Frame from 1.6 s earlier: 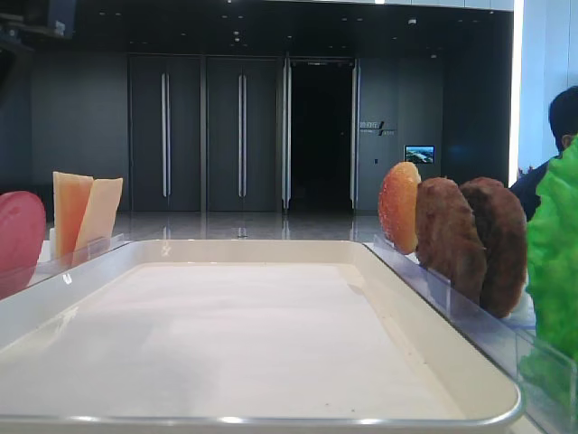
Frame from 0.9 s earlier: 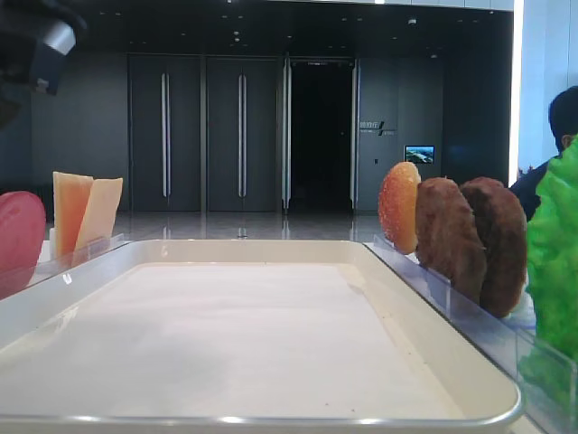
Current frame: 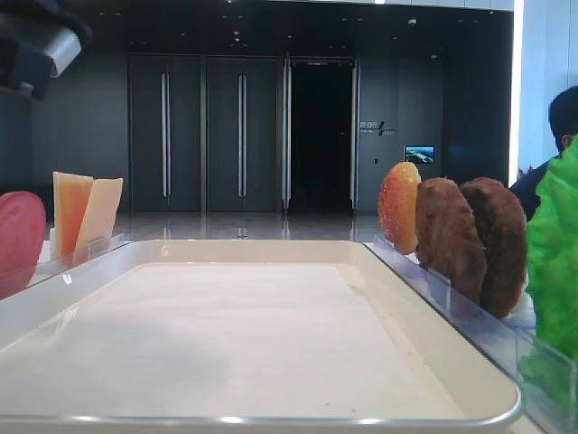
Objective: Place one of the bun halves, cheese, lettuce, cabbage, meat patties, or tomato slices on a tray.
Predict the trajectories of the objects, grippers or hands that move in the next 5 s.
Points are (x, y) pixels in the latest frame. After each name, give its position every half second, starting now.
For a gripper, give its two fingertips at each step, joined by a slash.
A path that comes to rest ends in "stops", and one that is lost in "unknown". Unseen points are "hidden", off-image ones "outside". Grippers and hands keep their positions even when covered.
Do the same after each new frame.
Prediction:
flat toasted bun half: hidden hidden hidden hidden (16, 119) (117, 172) (203, 239) (221, 270) (218, 290) (199, 316) (183, 349)
robot's left gripper: outside outside outside outside outside/(27, 52) (115, 128)/(139, 115) (201, 212)/(221, 198) (207, 249)/(226, 235) (202, 263)/(231, 242) (145, 301)/(236, 244) (83, 258)/(184, 216)

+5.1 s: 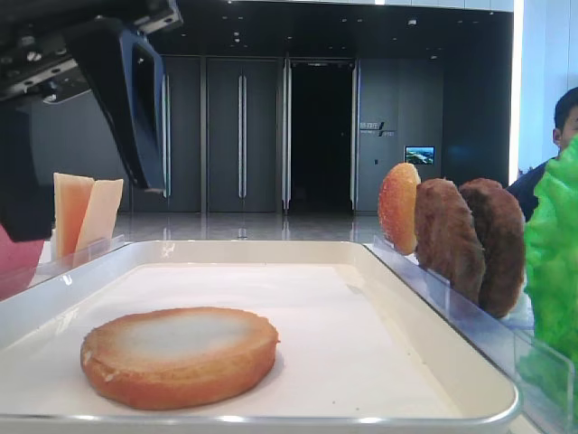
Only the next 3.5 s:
robot's left gripper: (75, 235)/(176, 196) (0, 138)/(98, 122) outside/(58, 95) outside outside outside stops

